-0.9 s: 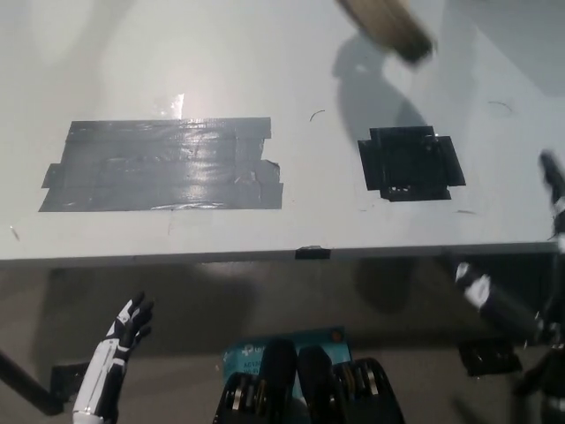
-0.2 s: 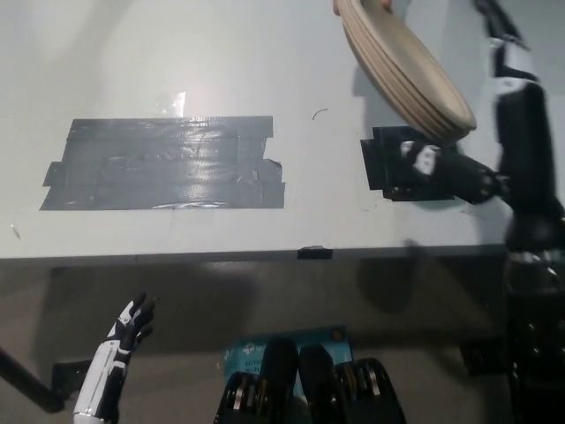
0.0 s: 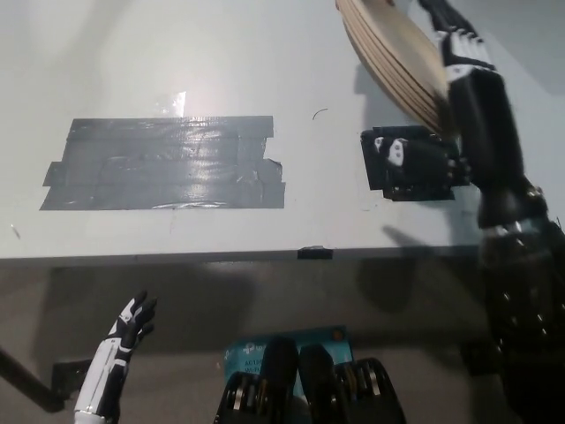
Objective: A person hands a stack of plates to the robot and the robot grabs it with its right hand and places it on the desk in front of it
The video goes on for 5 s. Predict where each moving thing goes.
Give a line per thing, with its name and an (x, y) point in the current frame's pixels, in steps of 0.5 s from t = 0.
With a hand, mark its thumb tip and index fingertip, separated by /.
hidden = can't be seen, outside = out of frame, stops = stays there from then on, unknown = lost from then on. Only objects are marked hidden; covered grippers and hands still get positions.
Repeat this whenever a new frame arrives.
stack of beige paper plates: (404, 61) (398, 54) (402, 54) (407, 56) (431, 52) (418, 101) (396, 133) (383, 132) (383, 135) (386, 143) (387, 148)
left robot hand: (136, 308)/(144, 292) (137, 307)/(146, 291) (137, 307)/(146, 290) (138, 301)/(148, 283) (138, 301)/(148, 283) (140, 300)/(150, 282) (143, 299)/(154, 282) (145, 301)/(155, 283) (145, 303)/(155, 286) (145, 305)/(156, 288) (147, 300)/(158, 283)
right robot hand: (365, 137)/(421, 0) (379, 137)/(403, 13) (409, 103)/(429, 6) (408, 101)/(430, 77) (424, 76)/(461, 59) (409, 118)/(431, 101) (385, 157)/(391, 140) (374, 172)/(367, 122) (373, 183)/(374, 105) (399, 210)/(399, 119) (426, 232)/(424, 134)
human hand: (391, 3)/(337, 7) (384, 4)/(334, 3) (380, 4)/(335, 6) (377, 11)/(336, 11) outside outside outside outside outside outside outside

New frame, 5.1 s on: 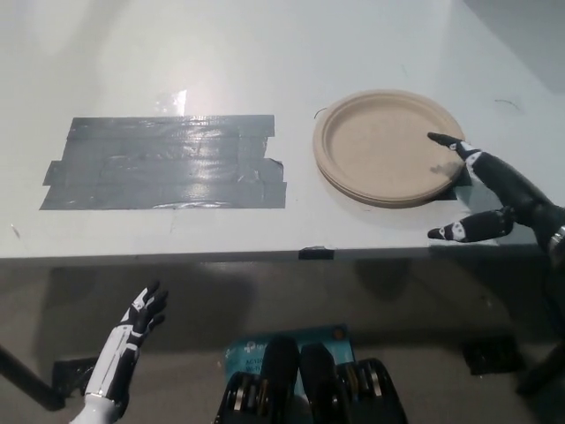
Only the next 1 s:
left robot hand: (147, 299)/(158, 281) (151, 273)/(162, 254) (148, 269)/(159, 251)
right robot hand: (429, 234)/(429, 135) (479, 263)/(495, 149) (431, 353)/(459, 215)

